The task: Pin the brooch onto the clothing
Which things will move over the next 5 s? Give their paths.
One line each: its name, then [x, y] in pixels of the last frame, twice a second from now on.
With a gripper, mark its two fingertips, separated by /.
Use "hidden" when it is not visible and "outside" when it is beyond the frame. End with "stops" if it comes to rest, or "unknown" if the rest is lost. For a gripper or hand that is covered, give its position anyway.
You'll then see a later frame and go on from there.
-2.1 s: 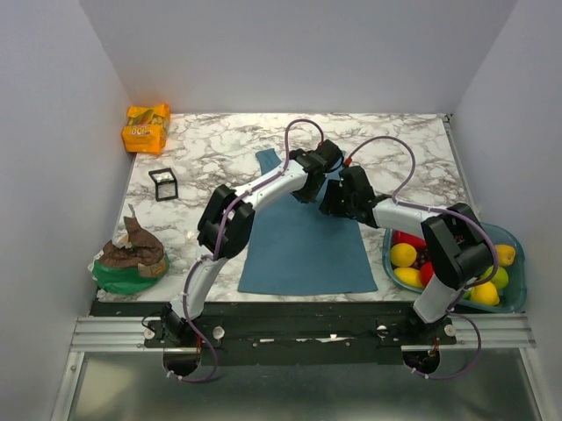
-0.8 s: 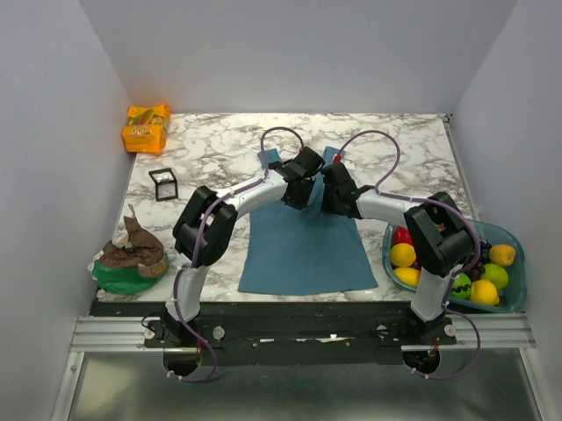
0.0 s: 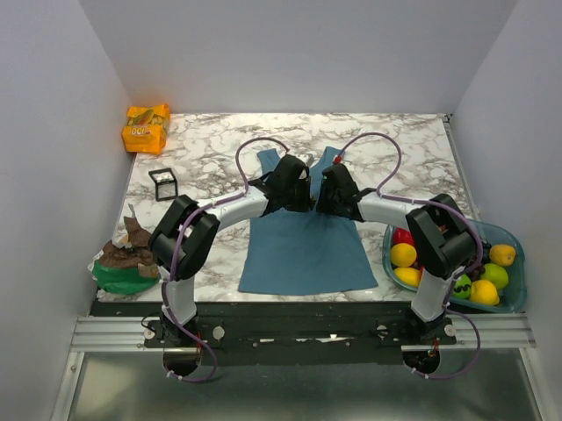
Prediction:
leaf-shaped brooch: [313, 202] [315, 199] [317, 197] [313, 205] [310, 208] [310, 210] [309, 210] [310, 210] [310, 211] [311, 214] [313, 216]
robot's left gripper: [311, 207]/[311, 207] [314, 206]/[314, 206] [316, 204]/[316, 204] [314, 212]/[314, 212] [309, 215]/[309, 215] [310, 216]/[310, 216] [309, 216]/[309, 216] [309, 216]/[309, 216] [311, 217]/[311, 217] [311, 219]/[311, 219] [313, 222]/[313, 222]
robot's right gripper: [318, 207]/[327, 209] [328, 216]/[343, 218] [332, 208]/[347, 211] [331, 208]/[343, 209] [328, 207]/[338, 208] [324, 204]/[332, 205] [328, 208]/[328, 208] stops

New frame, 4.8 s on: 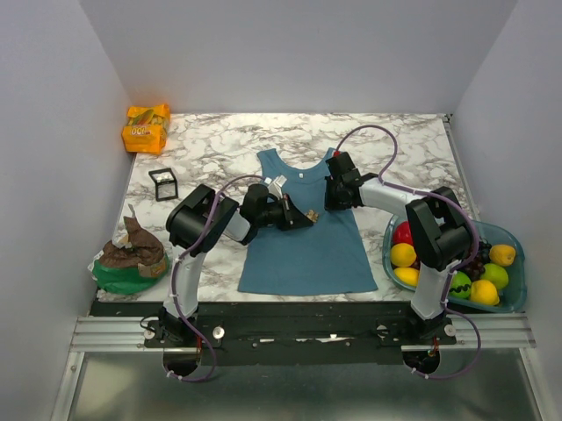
leaf-shaped brooch: [313, 216] [314, 216] [317, 215] [318, 215] [318, 216] [319, 215] [320, 216] [319, 218] [321, 216] stops
robot's left gripper: [312, 222]/[312, 222] [315, 222]/[315, 222] [317, 222]/[317, 222] [319, 223]/[319, 223] [316, 222]/[316, 222] [318, 222]/[318, 222] [319, 222]/[319, 222] [318, 228]/[318, 228] [321, 223]/[321, 223] stops
robot's right gripper: [328, 207]/[328, 207] [327, 207]/[327, 207] [324, 209]/[324, 209] [323, 209]/[323, 209] [324, 209]/[324, 209] [324, 209]/[324, 209] [322, 210]/[322, 210] [322, 196]/[335, 198] [331, 214]/[342, 216] [333, 213]/[340, 215] [332, 212]/[333, 212]

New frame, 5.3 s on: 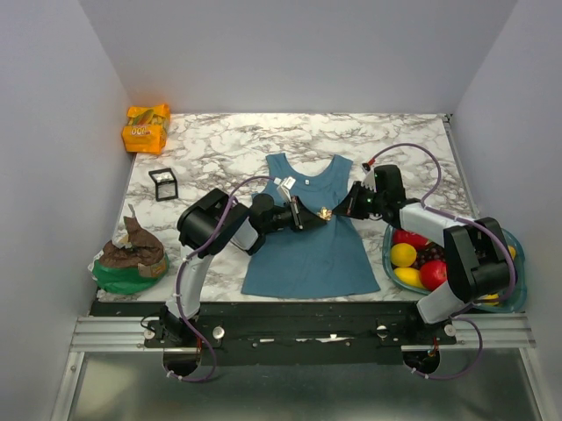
robot's right gripper: [333, 212]/[333, 212] [336, 215]/[336, 215] [337, 212]/[346, 213] [349, 214]/[358, 216] [347, 216]/[354, 217] [345, 215]/[352, 216] [341, 215]/[346, 215] [338, 216]/[343, 216] [336, 217]/[340, 218] stops

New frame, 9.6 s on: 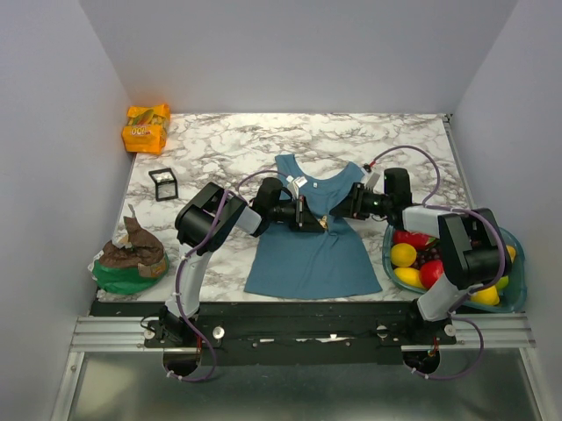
leaf-shaped brooch: [323, 223] [323, 223] [323, 222] [322, 222] [321, 222] [321, 224] [321, 224] [321, 224] [321, 224] [322, 219] [325, 208]
robot's left gripper: [324, 229]/[324, 229] [324, 229]/[324, 229] [324, 229]/[324, 229] [323, 229]/[323, 229] [322, 229]/[322, 229] [318, 226]/[324, 226] [290, 203]/[309, 204] [254, 198]/[277, 199] [252, 208]/[271, 209] [267, 208]/[267, 208] [252, 203]/[252, 203]
robot's right gripper: [330, 212]/[334, 213] [329, 217]/[334, 218] [328, 220]/[331, 221] [329, 220]/[330, 220] [327, 219]/[330, 220] [327, 209]/[334, 210] [336, 202]/[345, 202] [342, 192]/[355, 194] [345, 203]/[357, 205] [346, 202]/[351, 203] [349, 185]/[349, 185]

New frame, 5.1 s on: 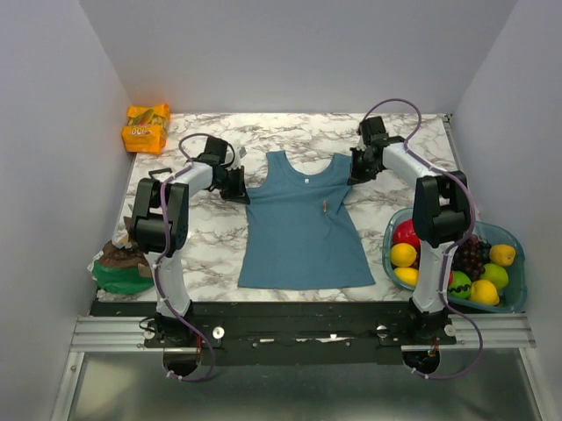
leaf-shaped brooch: [325, 206] [330, 203] [326, 203] [326, 203] [327, 205] [329, 212] [331, 217] stops
robot's left gripper: [249, 201]/[249, 201] [240, 199]/[252, 197] [233, 187]/[255, 187] [234, 227]/[257, 225] [233, 249]/[252, 244] [241, 250]/[245, 249] [240, 261]/[243, 260] [224, 231]/[247, 224] [180, 181]/[205, 172] [153, 163]/[185, 159] [155, 172]/[186, 168]
robot's right gripper: [351, 184]/[351, 184] [347, 172]/[365, 174] [346, 210]/[364, 211] [345, 242]/[363, 243] [347, 253]/[352, 253] [347, 266]/[348, 266] [347, 274]/[352, 274] [334, 248]/[359, 251] [388, 190]/[410, 202] [412, 184]/[440, 191] [411, 192]/[439, 198]

